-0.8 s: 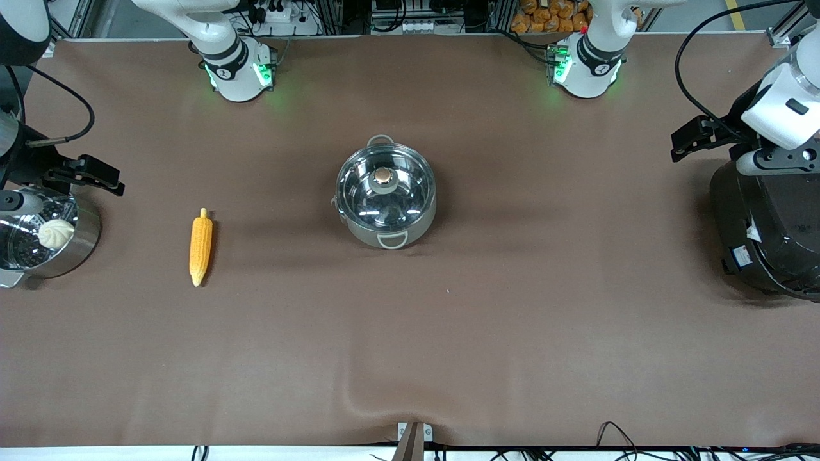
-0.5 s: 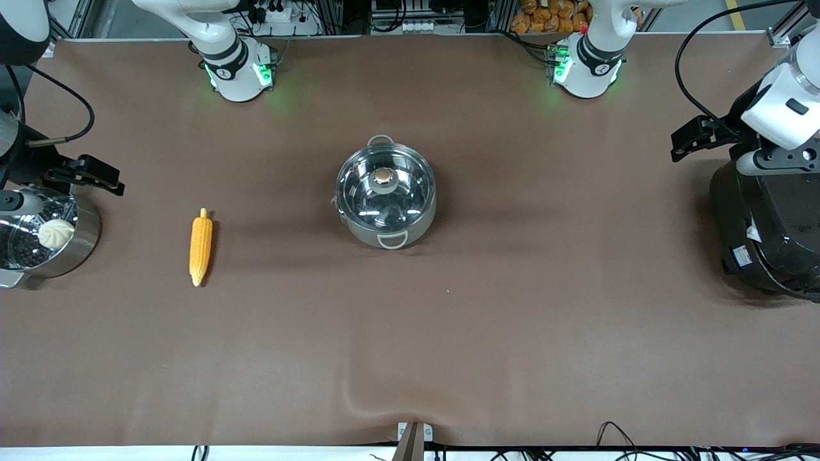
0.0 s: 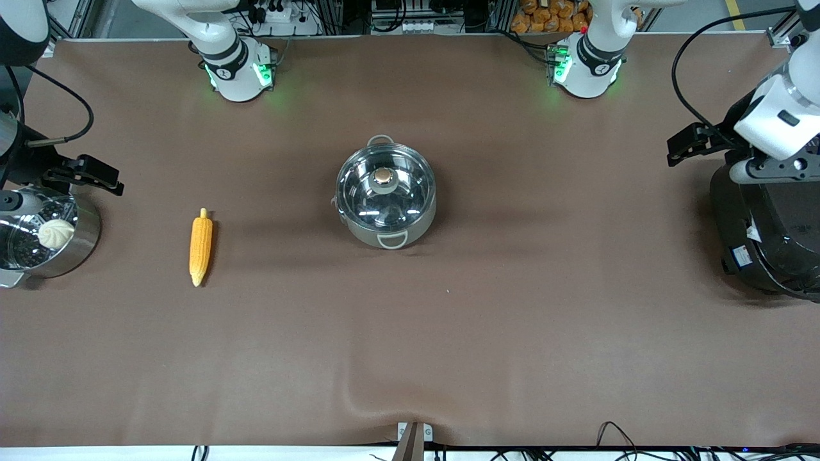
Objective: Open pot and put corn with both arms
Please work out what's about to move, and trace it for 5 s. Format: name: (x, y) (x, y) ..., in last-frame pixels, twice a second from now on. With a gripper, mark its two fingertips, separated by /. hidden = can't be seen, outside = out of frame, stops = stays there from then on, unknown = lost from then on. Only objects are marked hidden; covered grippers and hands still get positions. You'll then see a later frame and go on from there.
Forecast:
yellow corn cob: (200, 247) (200, 247) (200, 247) (200, 247) (200, 247) (200, 247) (200, 247) (202, 247) (200, 243) (205, 232) (256, 213)
glass pot lid: (384, 186) (384, 186) (384, 186) (384, 186) (384, 186) (384, 186) (384, 186) (387, 186) (420, 194) (505, 216) (579, 237)
robot's left gripper: (671, 163)/(724, 161) (608, 169)/(659, 167) (467, 182)/(511, 174) (383, 188)/(421, 178) (368, 183)/(404, 171) (369, 185)/(402, 174) (371, 182)/(395, 173) (372, 181)/(391, 174) (392, 182)/(411, 174) (491, 210)/(512, 201) (580, 237)/(601, 230)
robot's right gripper: (71, 190)/(121, 191) (88, 208)/(134, 209) (123, 234)/(164, 235) (137, 246)/(175, 246) (163, 257)/(197, 256) (170, 261)/(203, 259) (181, 257)/(212, 255) (194, 256)/(209, 255) (199, 254)/(210, 253) (193, 242)/(206, 241) (256, 226)/(270, 226)

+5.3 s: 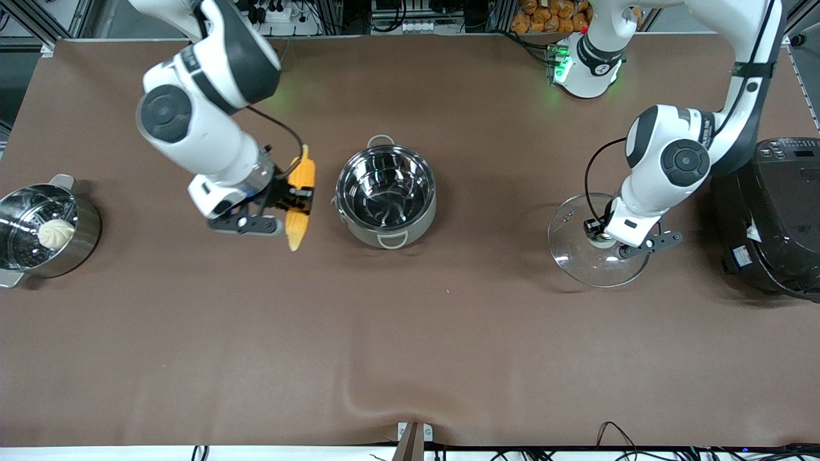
yellow corn cob: (300, 197) (350, 175) (383, 187) (388, 189) stops
robot's left gripper: (592, 236)/(611, 230) (594, 228)/(611, 224) (590, 228)/(608, 224) (605, 245)/(639, 237) (658, 233)/(702, 220) (673, 207)/(722, 195) (668, 183)/(719, 178) (674, 179)/(725, 175) stops
robot's right gripper: (293, 210)/(307, 210) (342, 185)/(357, 186) (374, 194)/(387, 195) (381, 193)/(394, 195) (383, 191)/(399, 193) (372, 189)/(408, 193) (324, 206)/(363, 215) (201, 219)/(245, 225) (100, 211)/(147, 214) (71, 206)/(118, 208) (76, 194)/(121, 196)

